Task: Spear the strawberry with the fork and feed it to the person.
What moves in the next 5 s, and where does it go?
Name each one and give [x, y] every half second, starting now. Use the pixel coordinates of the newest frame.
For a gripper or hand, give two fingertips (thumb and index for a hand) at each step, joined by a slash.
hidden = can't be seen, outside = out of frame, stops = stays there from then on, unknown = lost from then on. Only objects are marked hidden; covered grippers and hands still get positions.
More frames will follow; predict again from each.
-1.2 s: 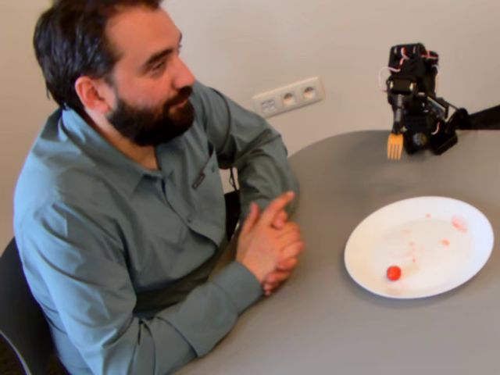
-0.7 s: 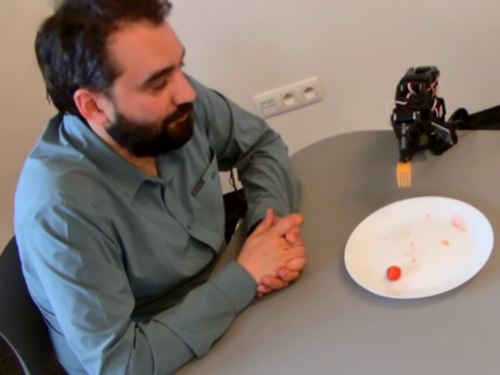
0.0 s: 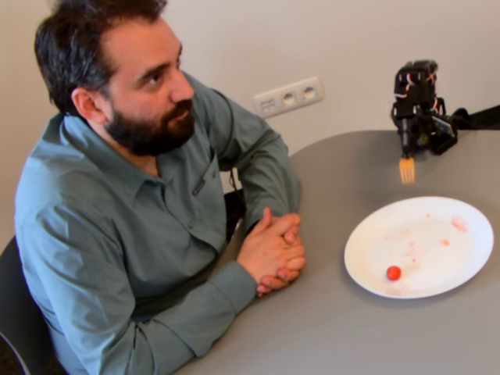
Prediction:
small orange fork: [407, 165] [404, 199] [391, 231] [376, 234] [387, 236] [391, 244] [393, 254] [393, 246] [391, 245] [386, 250] [384, 253]
black robot gripper: [404, 159]/[410, 159] [400, 193]/[407, 193] [388, 226]/[395, 226] [373, 229]/[379, 229] [384, 231]/[390, 231] [388, 239]/[394, 239] [389, 248]/[396, 248] [389, 241]/[396, 241] [387, 239]/[394, 239] [384, 245]/[390, 245] [381, 247]/[388, 247]
human hand on the right: [273, 221]/[287, 239] [273, 220]/[286, 238] [281, 190]/[294, 199] [297, 146]/[308, 141] outside outside outside outside outside outside outside

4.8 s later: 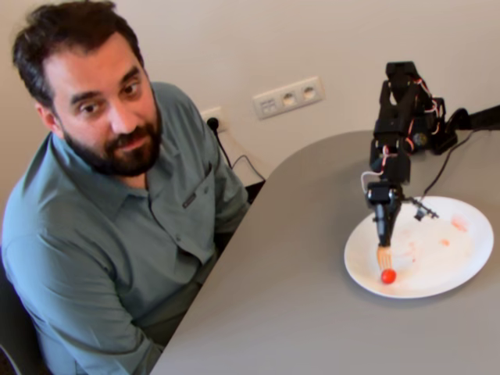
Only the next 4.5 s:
small red strawberry: [388, 276] [388, 276] [388, 276] [381, 234] [373, 185] [339, 177] [304, 167] [288, 162] hidden hidden
small orange fork: [384, 252] [384, 253] [385, 260] [379, 218] [373, 169] [347, 163] [317, 155] [318, 151] [356, 148] [395, 146]
black robot gripper: [381, 247]/[387, 247] [381, 248]/[388, 248] [382, 255]/[389, 255] [376, 213]/[383, 213] [370, 164]/[377, 164] [347, 157]/[353, 159] [319, 149]/[324, 153] [320, 144]/[325, 148] [356, 142]/[362, 144] [392, 140]/[399, 139]

